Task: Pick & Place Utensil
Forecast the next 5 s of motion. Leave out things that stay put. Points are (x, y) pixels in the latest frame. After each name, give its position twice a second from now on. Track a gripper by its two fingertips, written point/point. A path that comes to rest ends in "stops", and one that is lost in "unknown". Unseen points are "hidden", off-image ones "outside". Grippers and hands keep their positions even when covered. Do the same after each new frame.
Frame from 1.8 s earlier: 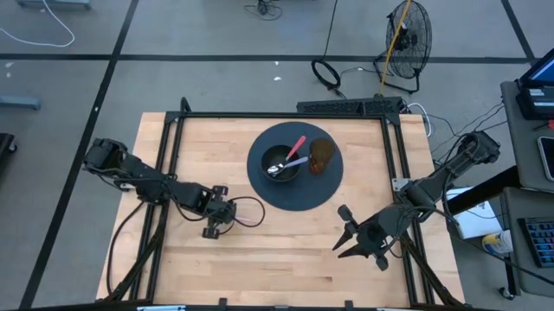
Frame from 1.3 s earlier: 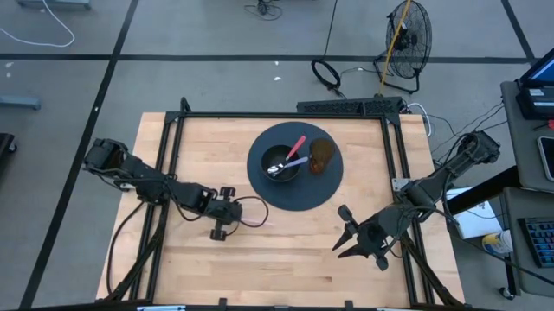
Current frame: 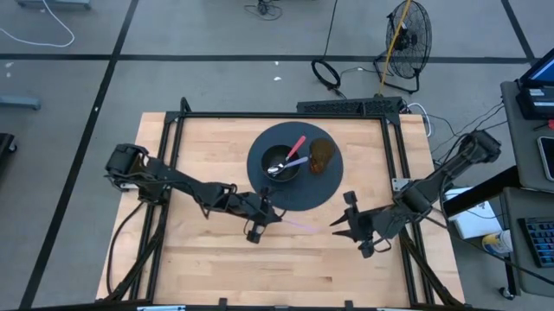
pink straw: (293, 223) (298, 221) (300, 217) (300, 217) (300, 217) (301, 216) (301, 216) (303, 214) (311, 197) (327, 168) (338, 151)
robot's left gripper: (281, 220)/(281, 220) (288, 219)/(288, 219) (291, 213)/(291, 214) (291, 214)/(291, 214) (291, 214)/(291, 214) (291, 213)/(291, 214) (291, 213)/(291, 216) (288, 204)/(286, 216) (256, 206)/(254, 218) stops
robot's right gripper: (332, 233)/(330, 226) (334, 228)/(333, 221) (328, 225)/(327, 218) (317, 223)/(315, 216) (307, 223)/(305, 216) (306, 220)/(306, 219) (306, 219)/(306, 219) (306, 218)/(306, 218) (316, 203)/(316, 203) (336, 168)/(336, 168) (344, 152)/(344, 152)

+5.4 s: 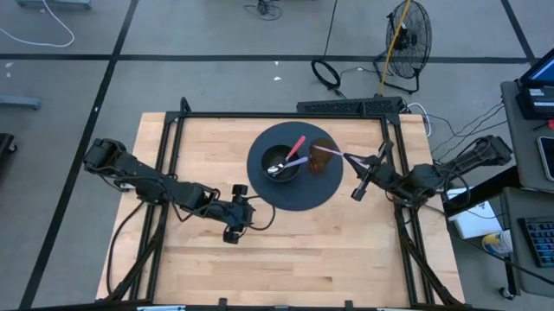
pink straw: (339, 153) (341, 154) (337, 151) (333, 149) (330, 147) (330, 147) (329, 147) (329, 146) (332, 147) (338, 149) (338, 149)
robot's right gripper: (345, 154)/(345, 154) (344, 152)/(344, 152) (337, 150)/(337, 150) (331, 146)/(331, 146) (325, 147)/(325, 147) (325, 149)/(325, 148) (323, 149)/(326, 143) (323, 149)/(327, 139) (328, 143)/(335, 132) (343, 136)/(350, 124) (354, 144)/(359, 131)

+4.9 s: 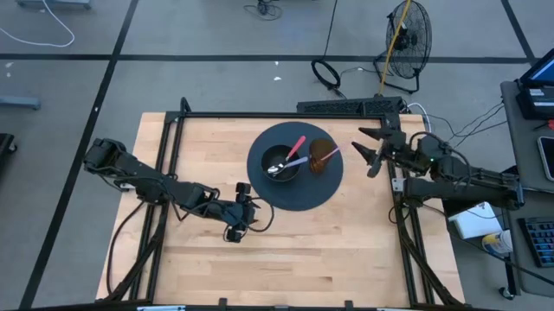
robot's left gripper: (261, 208)/(258, 220) (260, 182)/(259, 195) (242, 163)/(242, 177) (225, 160)/(226, 173) (225, 164)/(225, 176) (224, 167)/(225, 179) (219, 167)/(220, 179) (216, 171)/(215, 184) stops
robot's right gripper: (353, 141)/(359, 128) (359, 168)/(359, 153) (355, 177)/(355, 162) (352, 188)/(350, 173) (349, 191)/(347, 177) (350, 195)/(347, 182) (351, 195)/(348, 182) (351, 195)/(348, 183) (351, 196)/(348, 183) (350, 195)/(347, 183) (346, 191)/(344, 179)

